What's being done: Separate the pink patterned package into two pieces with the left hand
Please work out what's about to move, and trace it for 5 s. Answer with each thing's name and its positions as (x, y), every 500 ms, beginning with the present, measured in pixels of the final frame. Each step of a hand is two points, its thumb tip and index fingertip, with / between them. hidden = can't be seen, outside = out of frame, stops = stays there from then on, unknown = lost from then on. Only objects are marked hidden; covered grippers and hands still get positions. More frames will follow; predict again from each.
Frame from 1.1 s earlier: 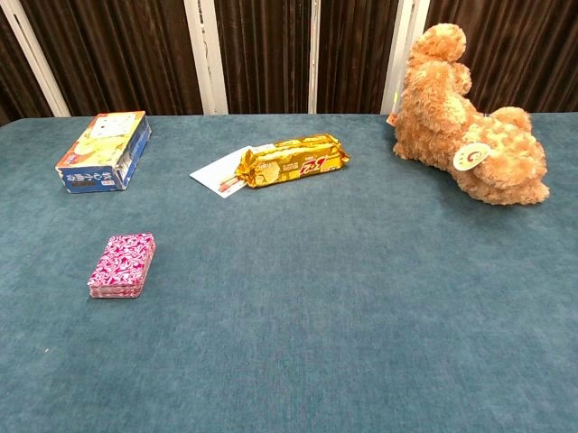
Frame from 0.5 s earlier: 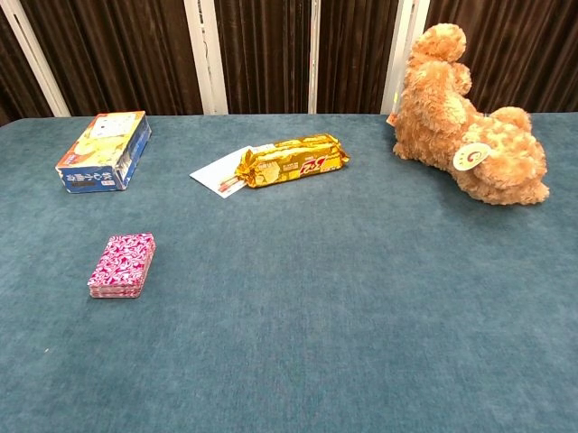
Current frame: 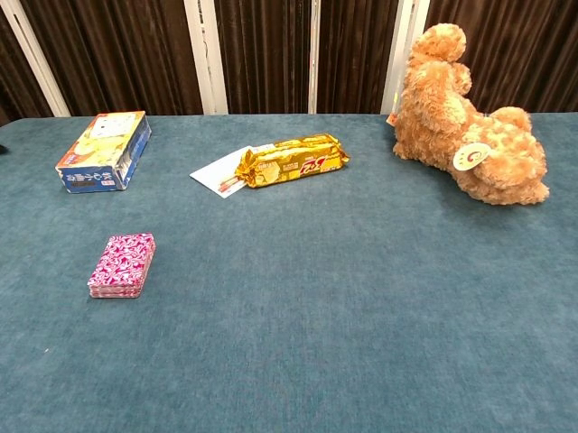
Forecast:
pink patterned stack of cards: (122, 262) (122, 262) (122, 262) (126, 258) (111, 245) (53, 260) (31, 280) (30, 287) stops
pink patterned stack of cards: (123, 266) (123, 266) (123, 266) (126, 264) (131, 261) (131, 261) (131, 261) (131, 261) (131, 260) (133, 258) (140, 253)
left robot hand: (0, 253)/(7, 150) (59, 290)/(114, 200) (113, 301)/(154, 226) (116, 295)/(153, 229) (102, 277)/(139, 217) (43, 294)/(87, 232) (19, 308)/(70, 234) (38, 303)/(90, 222) (94, 292)/(135, 223) (116, 292)/(152, 229) (124, 283)/(158, 224)

